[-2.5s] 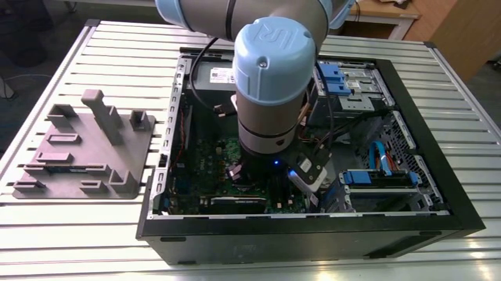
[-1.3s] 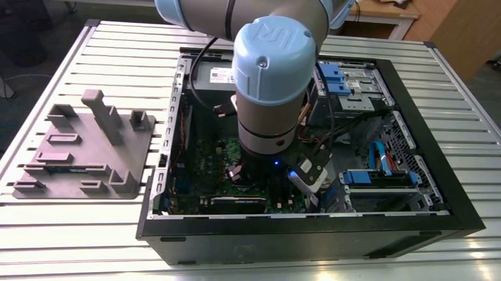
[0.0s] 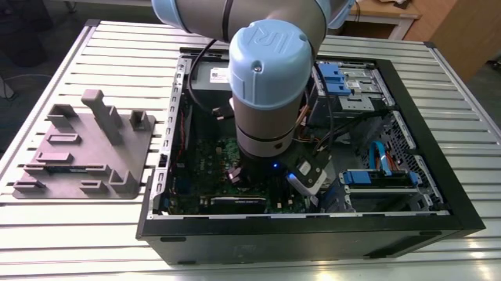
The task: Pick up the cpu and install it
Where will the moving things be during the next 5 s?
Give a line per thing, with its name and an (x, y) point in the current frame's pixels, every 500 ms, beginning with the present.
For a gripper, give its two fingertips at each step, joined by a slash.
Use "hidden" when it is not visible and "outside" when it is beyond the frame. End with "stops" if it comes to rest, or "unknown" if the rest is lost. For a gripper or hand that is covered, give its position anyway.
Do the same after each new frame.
gripper: (267, 192)/(267, 192) (267, 193)/(267, 193) (267, 192)/(267, 193) (267, 190)/(267, 190) (268, 190)/(268, 190) (268, 189)/(267, 189) (268, 187)/(268, 187) (268, 184)/(268, 184) (267, 180)/(267, 180) (266, 178)/(266, 178) (264, 177)/(264, 177)

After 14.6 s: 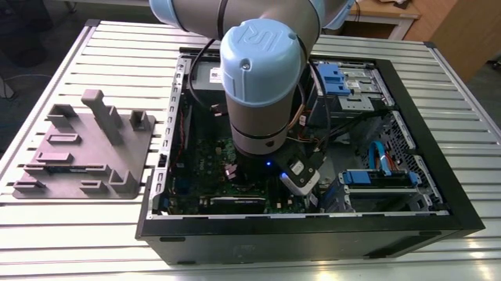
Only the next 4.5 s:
gripper: (264, 191)/(264, 191) (264, 189)/(264, 189) (265, 186)/(265, 186) (266, 183)/(266, 184) (266, 183)/(266, 183) (265, 183)/(265, 183) (263, 181)/(263, 181) (259, 178)/(259, 178) stops

